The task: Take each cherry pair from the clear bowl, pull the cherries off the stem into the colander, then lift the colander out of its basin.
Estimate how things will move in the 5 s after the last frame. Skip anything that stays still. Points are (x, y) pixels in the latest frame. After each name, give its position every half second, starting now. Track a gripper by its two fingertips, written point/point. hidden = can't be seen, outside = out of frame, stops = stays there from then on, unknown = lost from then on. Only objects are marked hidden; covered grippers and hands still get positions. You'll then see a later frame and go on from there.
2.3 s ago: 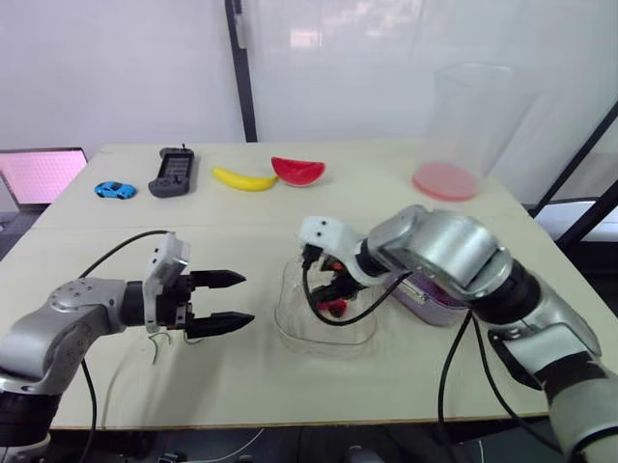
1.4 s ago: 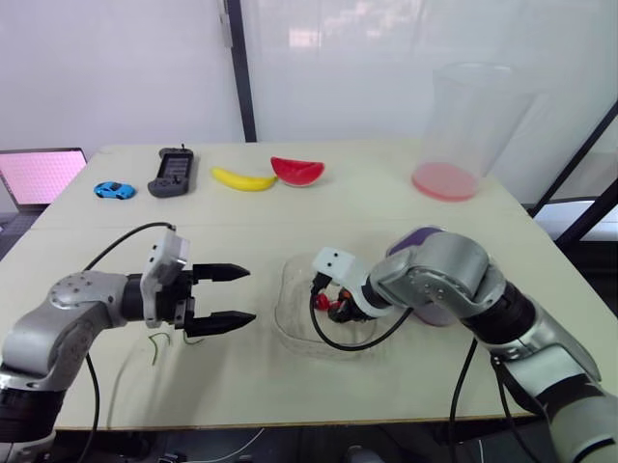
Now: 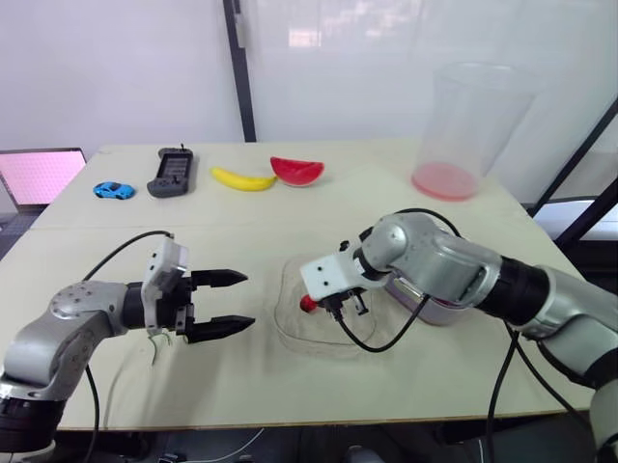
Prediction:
red cherry: (308, 304) (306, 302) (306, 301) (306, 301) (296, 285) (273, 243) (263, 225) (263, 224) (262, 222) (267, 225) (271, 231)
red cherry: hidden (323, 302) (324, 302) (322, 303) (313, 286) (294, 242) (287, 222) (287, 219) (288, 216) (294, 220) (300, 226)
green forked cherry stem: hidden (320, 286) (320, 286) (319, 287) (310, 267) (291, 220) (283, 200) (282, 199) (281, 198) (287, 200) (293, 205)
left gripper: (248, 278)/(256, 320) (249, 272)/(256, 313) (249, 269)/(256, 310) (250, 267)/(257, 309) (252, 248)/(259, 284) (257, 199)/(265, 222) (266, 180)/(273, 195) (277, 180)/(282, 191) (288, 181)/(291, 186) (299, 184)/(301, 187) (304, 190)/(306, 193)
right gripper: (322, 294)/(319, 306) (325, 287)/(319, 311) (326, 291)/(316, 313) (323, 296)/(315, 309) (314, 279)/(309, 292) (294, 233)/(288, 247) (293, 213)/(285, 232) (305, 211)/(292, 236) (318, 209)/(300, 241) (317, 211)/(300, 234) (304, 212)/(287, 227)

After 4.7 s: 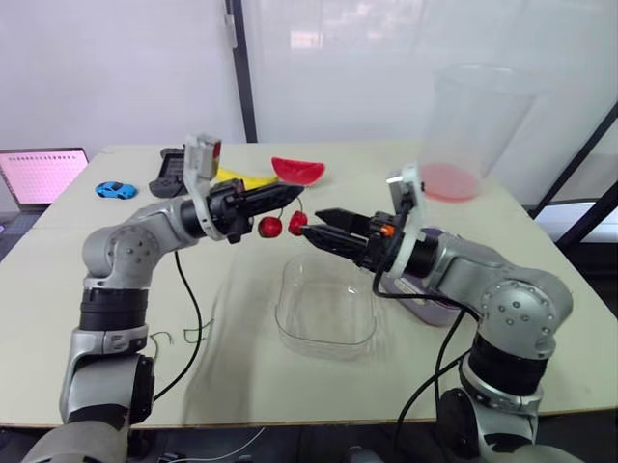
red cherry: (270, 228) (273, 231) (273, 233) (272, 233) (272, 233) (277, 234) (284, 237) (289, 234) (316, 242) (388, 257) (441, 267)
red cherry: (297, 224) (302, 225) (306, 229) (377, 243) (441, 258) (417, 273) hidden hidden hidden hidden (414, 280)
green forked cherry stem: (292, 202) (294, 205) (296, 206) (295, 207) (293, 209) (298, 210) (305, 211) (307, 210) (304, 212) (293, 223) (267, 244)
left gripper: (303, 186)/(305, 189) (306, 189)/(308, 192) (306, 191)/(308, 194) (305, 191)/(307, 194) (304, 191)/(306, 194) (309, 192)/(311, 194) (316, 194)/(318, 197) (319, 194)/(321, 197) (317, 194)/(319, 197) (307, 202)/(309, 204) (281, 224)/(283, 227)
right gripper: (314, 212)/(298, 228) (300, 216)/(284, 227) (301, 222)/(287, 231) (371, 237)/(360, 246) (441, 249)/(430, 261) (421, 238)/(398, 262) (306, 226)/(288, 246) (288, 224)/(272, 236) (314, 234)/(300, 244) (386, 249)/(375, 261) (423, 242)/(417, 264)

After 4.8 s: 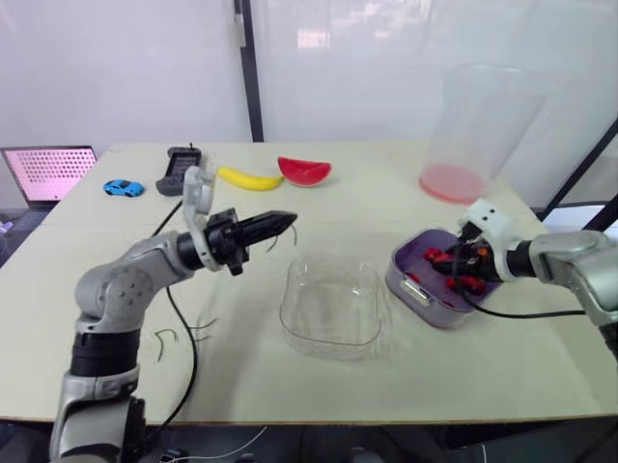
red cherry: (443, 261) (438, 276) (436, 282) hidden hidden hidden hidden (430, 286) hidden hidden hidden
red cherry: (412, 280) (416, 280) (416, 280) (416, 279) (418, 279) (417, 279) (417, 279) (419, 277) (431, 267) (444, 258) (455, 246)
green forked cherry stem: (283, 234) (244, 258) (169, 309) (169, 344) stops
purple colander: (444, 277) (447, 278) (447, 278) (447, 278) (448, 278) (447, 277) (446, 277) (446, 275) (452, 265) (458, 256) (463, 250)
left gripper: (295, 213)/(297, 216) (260, 241)/(262, 244) (190, 295)/(191, 298) (171, 308)/(187, 326) (171, 243)/(189, 267) (200, 248)/(213, 279) (229, 253)/(238, 291) (253, 256)/(257, 301) (256, 255)/(261, 298) (259, 253)/(264, 296) (262, 250)/(267, 293)
right gripper: (443, 252)/(432, 265) (394, 226)/(395, 261) (358, 238)/(364, 282) (359, 246)/(361, 289) (370, 248)/(371, 290) (385, 259)/(381, 296) (399, 270)/(392, 301) (413, 278)/(403, 303) (423, 272)/(413, 291) (432, 266)/(423, 280) (439, 262)/(430, 271)

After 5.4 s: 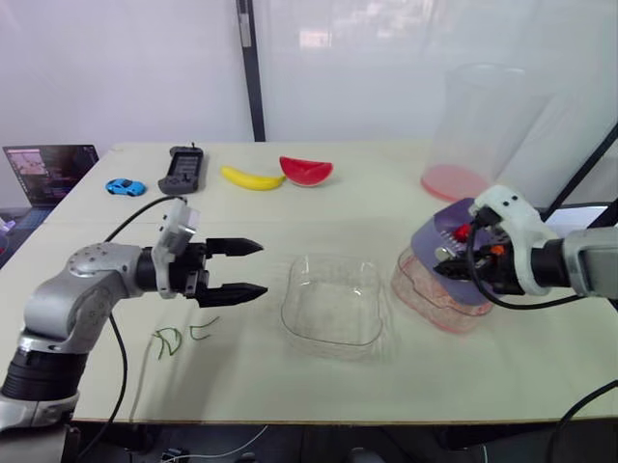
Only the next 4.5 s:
red cherry: hidden hidden hidden hidden hidden hidden (438, 207) hidden hidden (357, 240)
red cherry: (461, 234) (465, 239) (474, 241) (476, 241) (464, 231) (443, 215) (431, 205) hidden hidden (342, 238)
purple colander: (466, 251) (467, 252) (469, 251) (465, 249) (458, 236) (451, 216) (431, 208) (393, 217) (354, 227) (349, 229)
red cherry: (467, 231) hidden hidden hidden hidden hidden (455, 196) hidden hidden (350, 222)
red cherry: hidden hidden hidden hidden hidden hidden (453, 208) hidden hidden (357, 230)
left gripper: (264, 248)/(268, 288) (264, 248)/(268, 288) (264, 248)/(268, 288) (264, 248)/(268, 288) (257, 248)/(264, 287) (247, 247)/(257, 283) (233, 251)/(247, 285) (215, 262)/(233, 295) (197, 274)/(219, 304) (202, 267)/(224, 296)
right gripper: (441, 260)/(433, 268) (442, 260)/(433, 268) (444, 260)/(435, 267) (442, 260)/(433, 268) (437, 253)/(429, 262) (433, 240)/(424, 249) (417, 234)/(409, 243) (384, 238)/(379, 247) (351, 241)/(349, 252) (360, 194)/(362, 223)

